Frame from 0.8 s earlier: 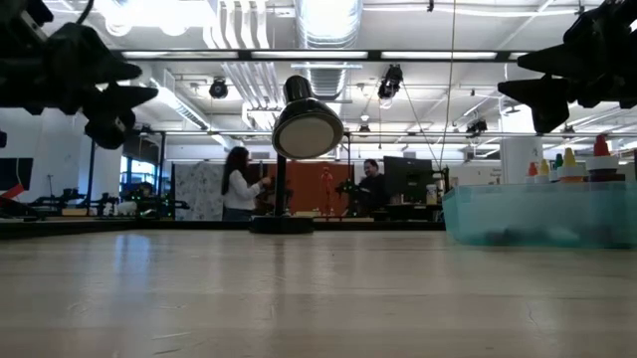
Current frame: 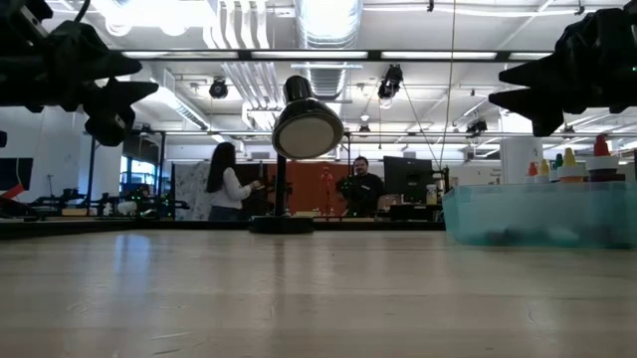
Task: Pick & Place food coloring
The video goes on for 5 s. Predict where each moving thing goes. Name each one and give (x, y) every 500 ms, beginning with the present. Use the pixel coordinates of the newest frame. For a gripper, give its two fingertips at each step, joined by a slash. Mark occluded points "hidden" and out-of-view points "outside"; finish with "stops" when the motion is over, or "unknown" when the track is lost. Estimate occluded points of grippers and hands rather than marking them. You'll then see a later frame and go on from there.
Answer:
robot's right gripper: (497, 81)/(488, 99) (497, 81)/(488, 99) (496, 85)/(487, 103) (495, 86)/(487, 104) (514, 75)/(495, 90) stops

